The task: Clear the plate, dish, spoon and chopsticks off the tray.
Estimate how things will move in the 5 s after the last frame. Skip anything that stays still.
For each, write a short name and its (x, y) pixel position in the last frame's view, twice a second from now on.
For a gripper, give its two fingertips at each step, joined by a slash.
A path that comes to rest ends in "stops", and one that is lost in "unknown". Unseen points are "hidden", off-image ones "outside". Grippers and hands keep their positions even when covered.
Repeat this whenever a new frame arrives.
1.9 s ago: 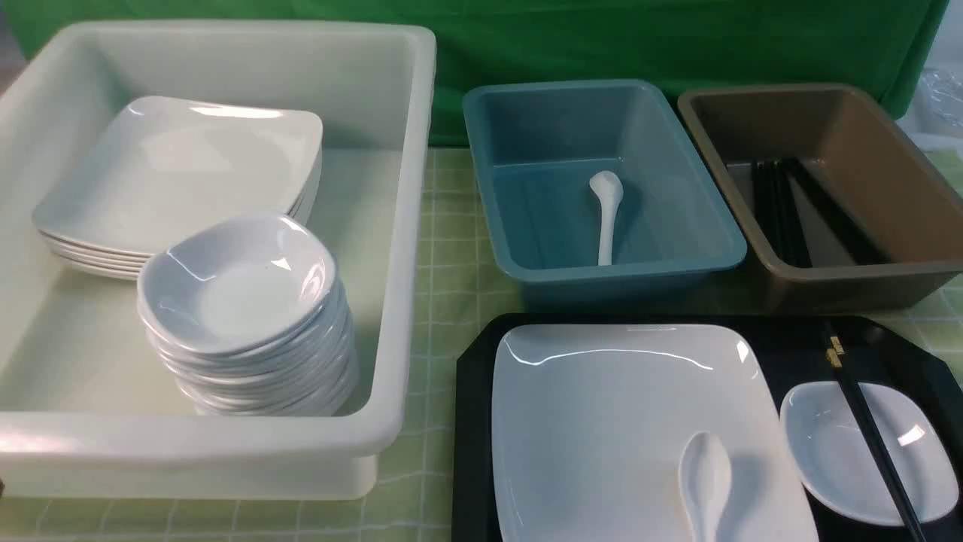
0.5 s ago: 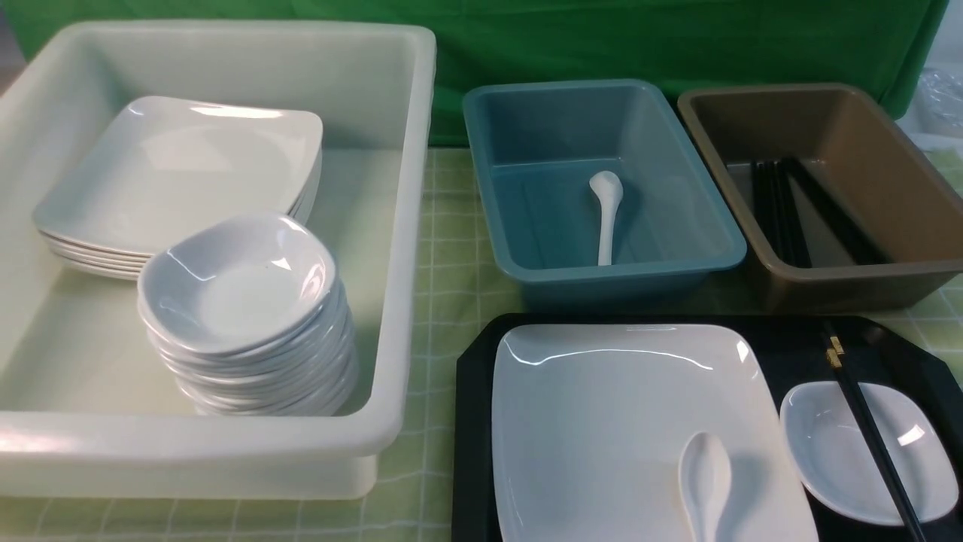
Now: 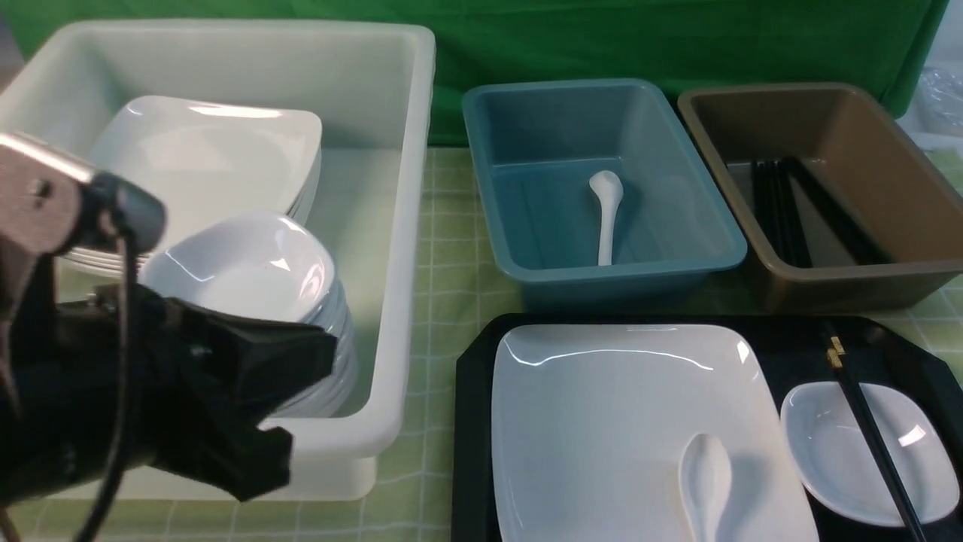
black chopsticks with gold bands: (876, 437) (876, 437) (876, 437) (876, 437) (876, 436) (874, 419) (852, 337) (830, 255) (822, 223) stops
robot's left gripper: (315, 344)/(316, 345) (358, 323)/(360, 324) (357, 335)/(359, 337) (358, 341)/(359, 342) (360, 342)/(362, 343) (353, 280)/(355, 281) (319, 150)/(321, 151) (332, 195)/(334, 196) (339, 227)/(341, 228) (342, 244)/(344, 245) (341, 244)/(343, 246)
robot's right gripper: outside outside (884, 406)/(909, 399) (840, 433)/(884, 429) (840, 445)/(871, 442) (837, 391)/(850, 387) (811, 111)/(823, 112) (795, 135)/(836, 141) (883, 243)/(913, 231) (857, 538)/(902, 489) outside/(871, 494)

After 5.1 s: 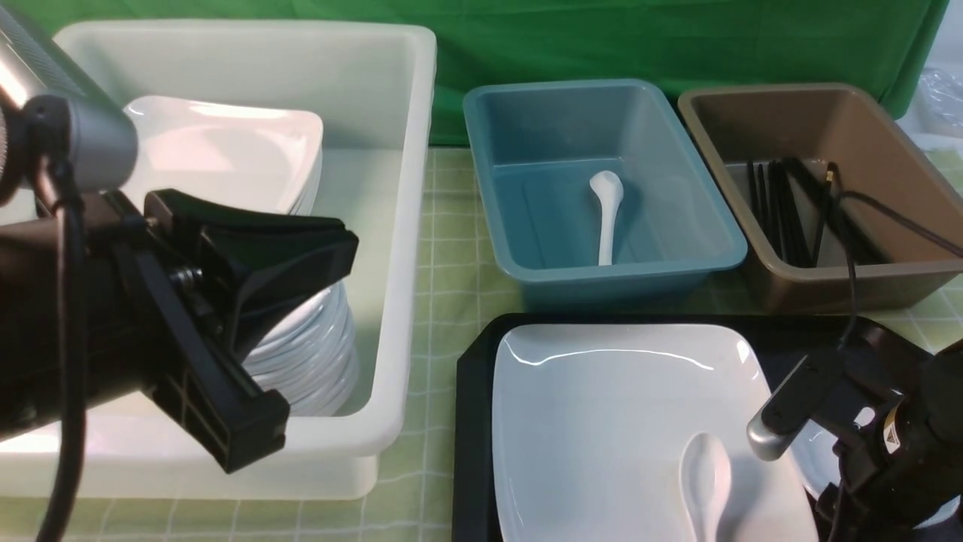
small white dish: (868, 452) (912, 385) (283, 187) (233, 280) (232, 277) (232, 275) (232, 275) (232, 275) hidden (232, 275) (232, 275)
white soup spoon: (704, 491) (704, 491) (704, 491) (704, 491) (704, 491) (704, 491) hidden hidden (682, 291) (602, 230) (614, 239)
white spoon with dark tip: (606, 212) (606, 212) (606, 212) hidden hidden (606, 212) (606, 212) (606, 212) hidden (588, 200) (581, 194)
robot's left gripper: (341, 245)/(343, 246) (245, 264)/(247, 266) outside outside (152, 349)/(154, 351) (512, 440)/(513, 441) (695, 526)/outside (656, 509)/outside (708, 295)/(713, 300) (572, 129)/(611, 164) (561, 273)/(568, 295)
robot's right gripper: (839, 537)/(865, 498) (866, 407)/(872, 402) (281, 264)/(286, 254) (208, 323)/(234, 258) (525, 271)/(536, 256) outside outside outside stops

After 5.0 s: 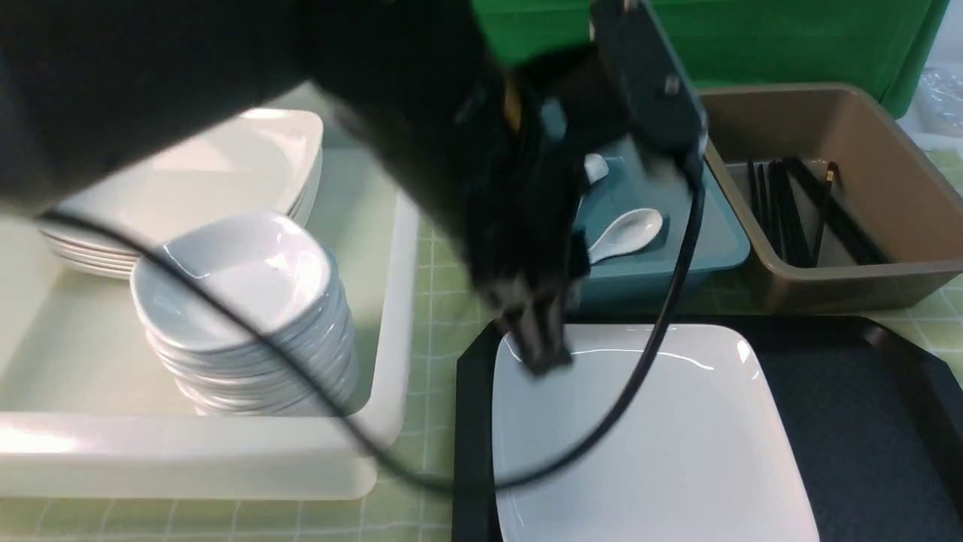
white soup spoon: (614, 239) (601, 233) (615, 238) (621, 241) (596, 230) (617, 238) (601, 232) (616, 238) (600, 231) (604, 232) (608, 233)
white square plate: (647, 446) (647, 446) (647, 446) (647, 446) (650, 453) (677, 527) (695, 296) (359, 67) (171, 157) (176, 164) (181, 172)
robot's left gripper: (561, 273)/(568, 295) outside outside (550, 532)/outside outside outside (676, 342)/(677, 351) (327, 94)/(330, 99) (225, 172)/(227, 176) (214, 183)/(221, 194) (199, 111)/(254, 181)

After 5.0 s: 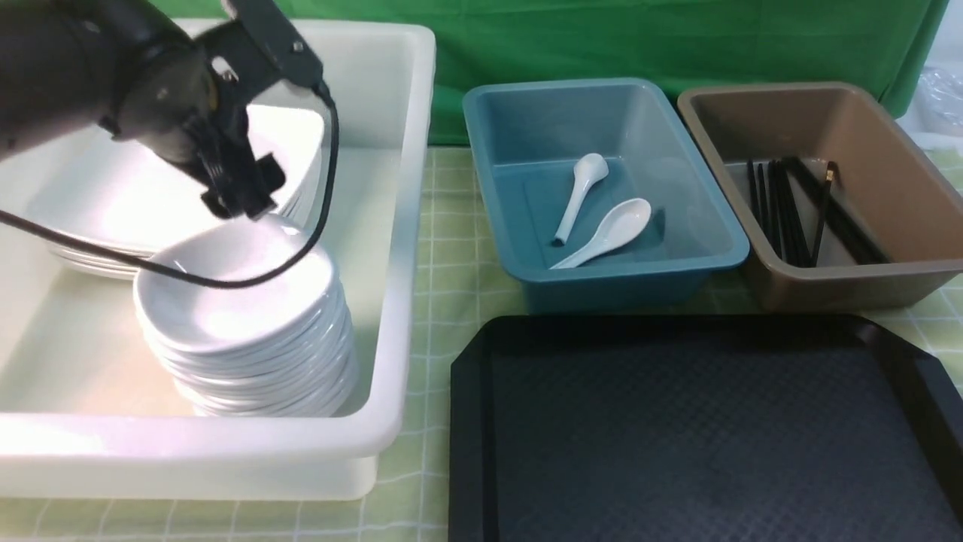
robot's left gripper: (199, 111)/(254, 181) (299, 70)/(313, 79) (168, 223)/(170, 225) (220, 375)/(222, 376) (228, 431)/(230, 432) (227, 427)/(229, 428) (227, 426)/(228, 427) (174, 363)/(176, 364) outside outside outside

